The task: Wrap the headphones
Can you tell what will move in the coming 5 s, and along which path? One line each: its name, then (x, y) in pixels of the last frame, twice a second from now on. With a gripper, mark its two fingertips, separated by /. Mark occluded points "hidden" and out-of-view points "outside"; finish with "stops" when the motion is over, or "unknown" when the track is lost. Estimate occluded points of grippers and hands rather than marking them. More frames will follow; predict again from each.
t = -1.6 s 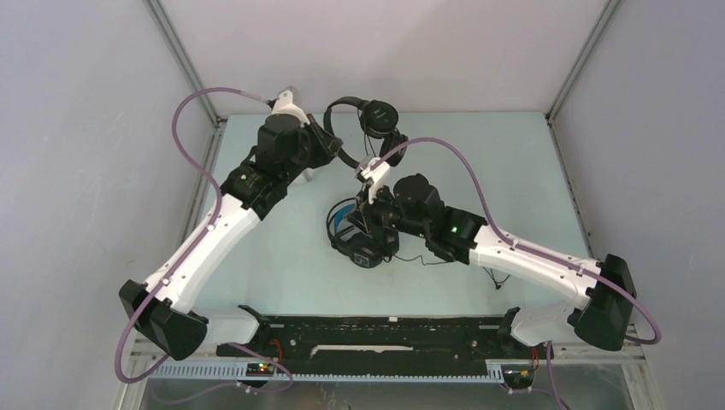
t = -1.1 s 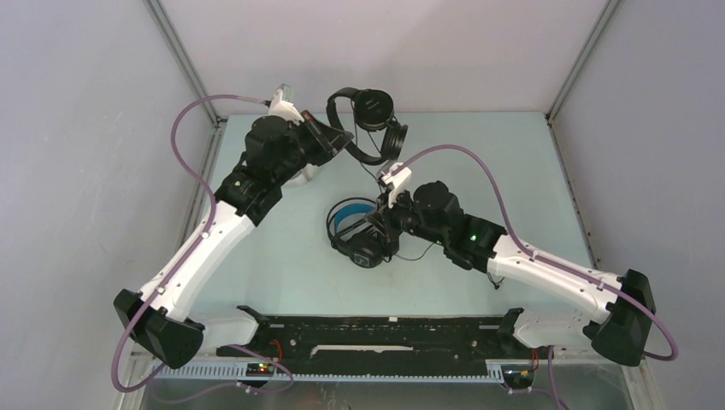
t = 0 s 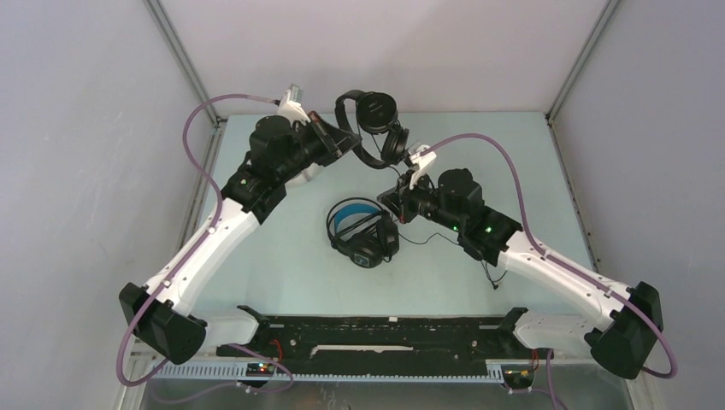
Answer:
black wired headphones: (374, 126) (371, 125) (369, 130) (364, 130) (360, 128) (359, 127) (358, 125) (354, 118) (348, 110) (332, 100) (337, 115)
robot's left gripper: (360, 137)/(360, 137) (356, 134)/(356, 134) (353, 143)/(353, 143) (346, 138)/(346, 138) (343, 142)/(343, 142) (342, 142)/(342, 142) (342, 136)/(342, 136) (343, 132)/(343, 132) (333, 124)/(333, 124) (310, 111)/(310, 111) (307, 115)/(307, 115)
robot's right gripper: (378, 197)/(378, 197) (388, 198)/(388, 198) (376, 197)/(376, 197) (391, 198)/(391, 198) (391, 208)/(392, 208) (389, 234)/(393, 230) (380, 232)/(389, 215) (367, 220)/(375, 204) (381, 215)/(381, 215) (391, 216)/(391, 216) (403, 205)/(403, 205)

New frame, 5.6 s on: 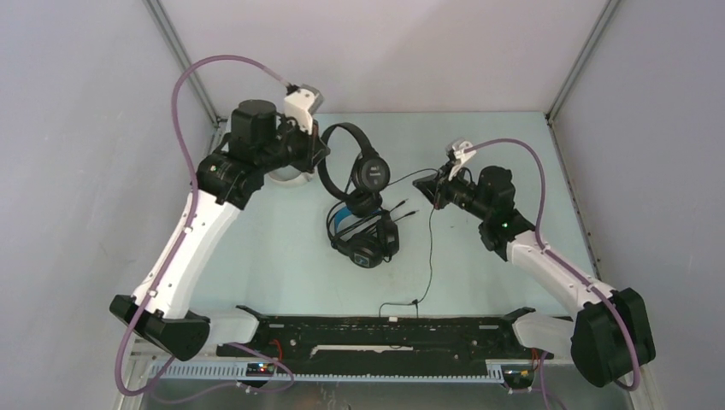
black wired headphones: (359, 173) (368, 201) (368, 195) (367, 188) (369, 176) (376, 156) (373, 151) (372, 146) stops
robot's left gripper: (329, 150)/(329, 150) (341, 168)/(341, 168) (339, 167)/(339, 167) (334, 163)/(334, 163) (337, 152)/(337, 152) (343, 146)/(343, 146) stops
robot's right gripper: (415, 181)/(415, 181) (413, 180)/(413, 180) (406, 192)/(406, 192) (381, 193)/(381, 193) (365, 193)/(365, 193) (364, 193)/(365, 193) (361, 187)/(362, 186) (354, 174)/(355, 173) (350, 178)/(354, 174) stops

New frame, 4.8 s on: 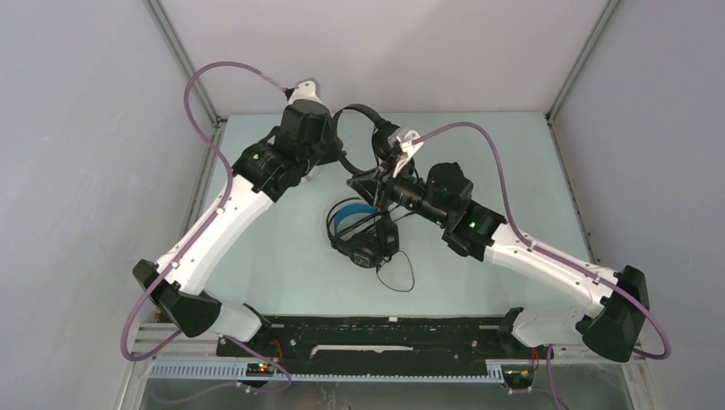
black wired headphones: (372, 145) (373, 145) (376, 122) (377, 120) (376, 119) (371, 117) (369, 123) (378, 154) (373, 190) (375, 201) (373, 199)
robot's left gripper: (339, 143)/(339, 143) (341, 142)/(341, 142) (339, 132)/(339, 132) (342, 131)/(342, 131) (342, 131)/(342, 131) (337, 130)/(337, 130) (335, 130)/(335, 130) (345, 139)/(345, 139) (346, 164)/(346, 164) (349, 161)/(349, 161) (346, 154)/(346, 154)
robot's right gripper: (348, 182)/(351, 178) (349, 190)/(356, 184) (354, 198)/(357, 196) (363, 219)/(371, 211) (355, 233)/(362, 224) (376, 224)/(376, 224) (411, 196)/(411, 196) (418, 197)/(418, 197) (417, 190)/(417, 190) (417, 197)/(417, 197) (408, 201)/(408, 201)

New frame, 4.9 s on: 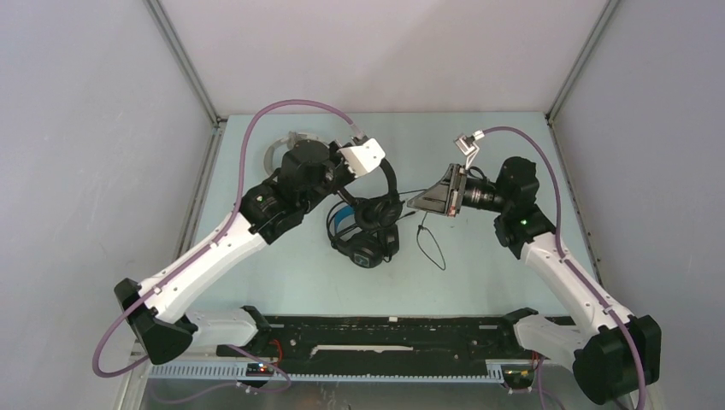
black wired headphones: (373, 200) (374, 185) (376, 169) (381, 152) (389, 143) (395, 140) (398, 138) (399, 131) (395, 133) (389, 147) (381, 183)
robot's left gripper: (347, 156)/(347, 156) (336, 153)/(336, 153) (337, 149)/(337, 149) (343, 143)/(343, 143) (347, 137)/(347, 137) (352, 141)/(352, 141) (352, 135)/(352, 135) (355, 128)/(355, 128) (344, 121)/(344, 121) (355, 132)/(355, 132) (358, 162)/(358, 162)
robot's right gripper: (408, 201)/(408, 201) (393, 199)/(393, 199) (368, 194)/(368, 193) (361, 198)/(363, 197) (370, 198)/(372, 197) (372, 205)/(375, 202) (370, 210)/(376, 205) (362, 220)/(367, 215) (377, 222)/(377, 222) (401, 202)/(401, 202) (404, 207)/(404, 207)

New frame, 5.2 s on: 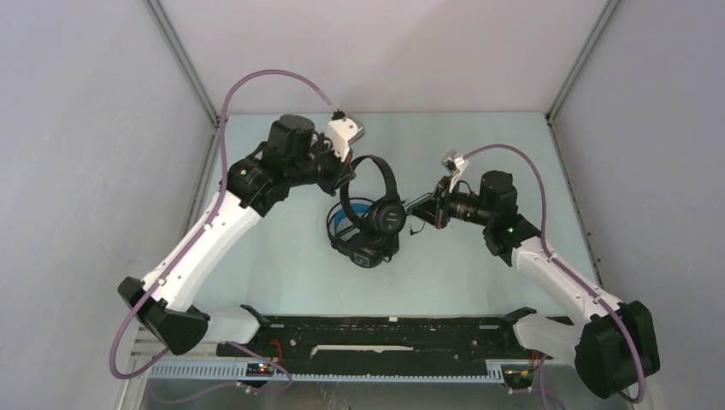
black wired headphones: (377, 202) (369, 209) (369, 206) (362, 191) (367, 169) (371, 162) (375, 156) (379, 155) stops
robot's left gripper: (354, 175)/(354, 175) (346, 170)/(346, 170) (345, 158)/(345, 158) (336, 150)/(336, 150) (327, 146)/(327, 146) (327, 149)/(327, 149) (333, 152)/(333, 152) (339, 152)/(339, 152) stops
robot's right gripper: (408, 208)/(408, 208) (405, 218)/(405, 218) (399, 216)/(399, 216) (388, 199)/(388, 199) (370, 190)/(370, 190) (366, 191)/(366, 191) (363, 192)/(363, 192) (367, 182)/(368, 182) (367, 185)/(367, 185) stops

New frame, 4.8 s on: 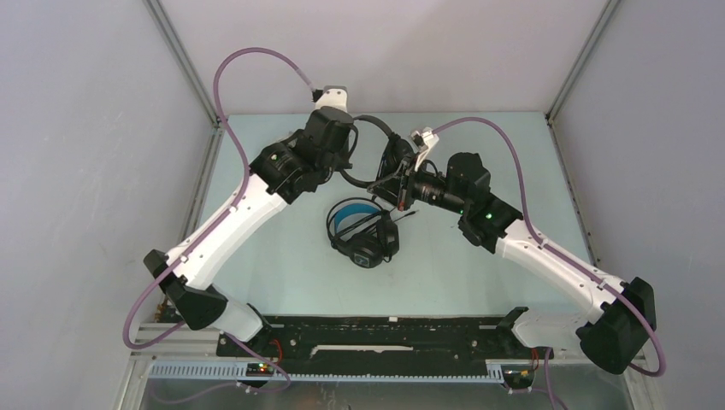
robot's right gripper: (368, 187)/(368, 187) (369, 189)/(369, 189) (373, 185)/(373, 185) (377, 183)/(377, 183) (380, 184)/(381, 183) (378, 187)/(382, 183) (380, 189)/(385, 185) (382, 188)/(383, 188) (386, 184)/(388, 183) (387, 186)/(392, 182) (387, 198)/(397, 189)

